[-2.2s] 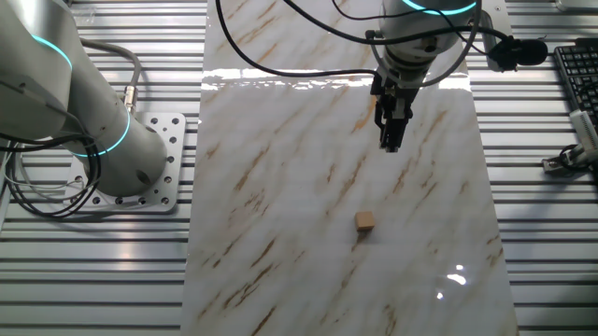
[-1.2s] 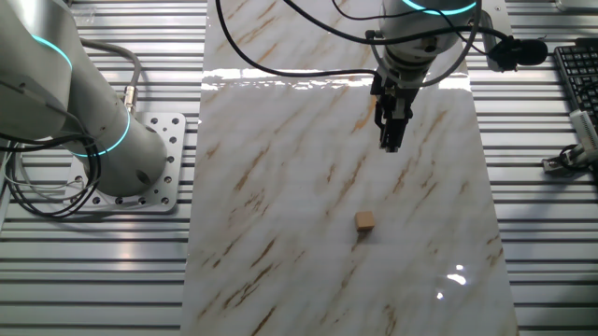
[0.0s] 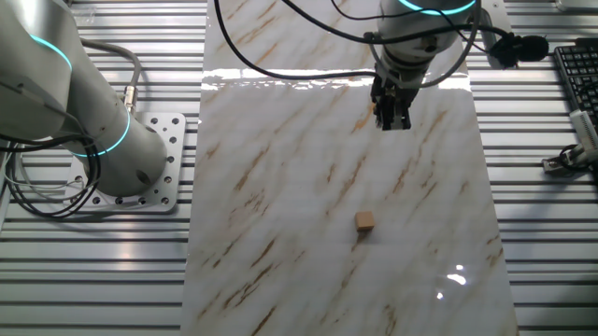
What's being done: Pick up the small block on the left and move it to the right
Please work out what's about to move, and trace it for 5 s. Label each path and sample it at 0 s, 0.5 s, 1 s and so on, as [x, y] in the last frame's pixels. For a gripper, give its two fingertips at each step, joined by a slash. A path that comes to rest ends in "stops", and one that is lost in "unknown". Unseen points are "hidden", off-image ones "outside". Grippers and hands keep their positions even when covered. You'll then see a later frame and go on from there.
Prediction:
gripper: [382, 121]/[382, 126] [381, 122]/[382, 125] [382, 122]/[382, 125] [382, 122]/[382, 125] [381, 122]/[382, 125] [379, 138]/[379, 138] [378, 147]/[378, 147] [378, 155]/[378, 155] [378, 159]/[378, 159] [378, 170]/[378, 170] [379, 176]/[379, 176]

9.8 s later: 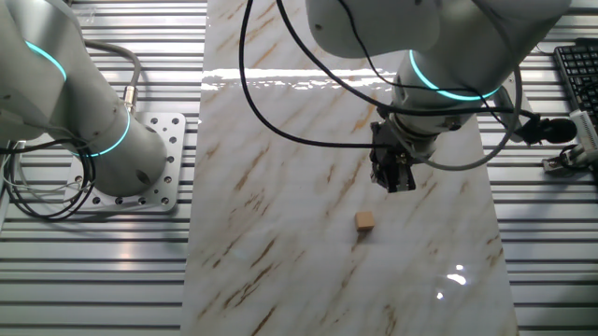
gripper: [378, 179]/[378, 179] [383, 188]/[383, 188] [383, 195]/[383, 195] [378, 201]/[378, 201] [378, 204]/[378, 204] [376, 206]/[376, 206] [374, 208]/[374, 208] [373, 209]/[373, 209] stops

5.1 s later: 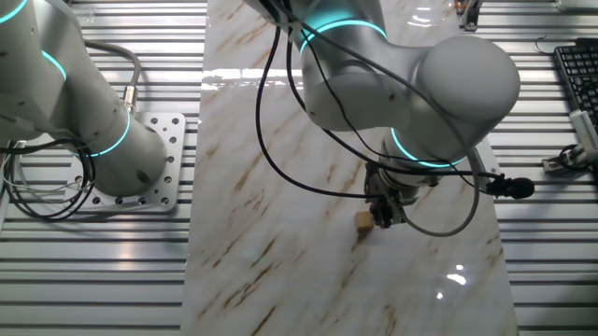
gripper: [372, 206]/[374, 214] [369, 194]/[377, 224] [369, 186]/[381, 231] [368, 186]/[381, 231] [369, 186]/[381, 231] [369, 186]/[381, 231] [368, 191]/[377, 229] [367, 192]/[377, 229] [369, 192]/[378, 229] [368, 195]/[376, 227] [371, 205]/[374, 218]

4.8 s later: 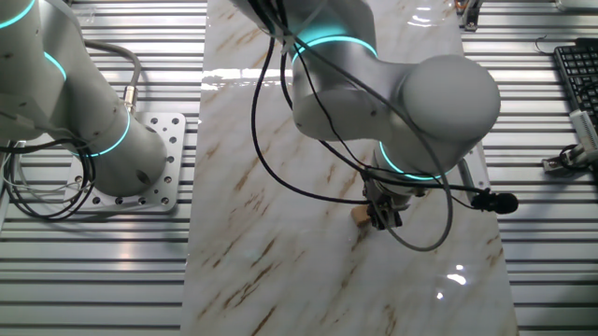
small wooden block: [362, 216] [362, 216] [366, 214] [377, 213] [383, 205] [387, 195] [386, 182] [382, 168] [379, 158] stops
gripper: [370, 200]/[375, 222] [371, 205]/[373, 218] [376, 203]/[379, 216] [385, 203]/[388, 216] [394, 197]/[397, 210] [398, 187]/[400, 200] [397, 174]/[398, 187] [393, 160]/[394, 172] [389, 149]/[389, 161] stops

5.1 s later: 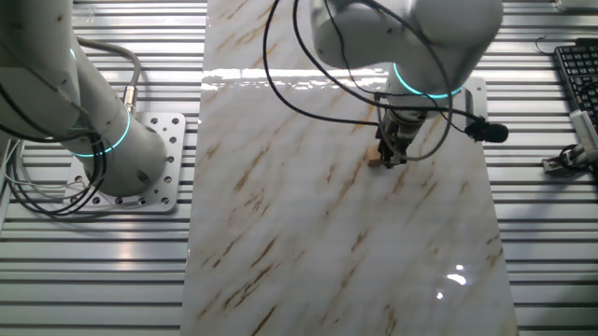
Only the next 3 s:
gripper: [385, 148]/[385, 160] [386, 143]/[387, 165] [387, 135]/[390, 172] [391, 140]/[397, 170] [403, 152]/[405, 159] [403, 155]/[403, 155] [402, 154]/[402, 154]

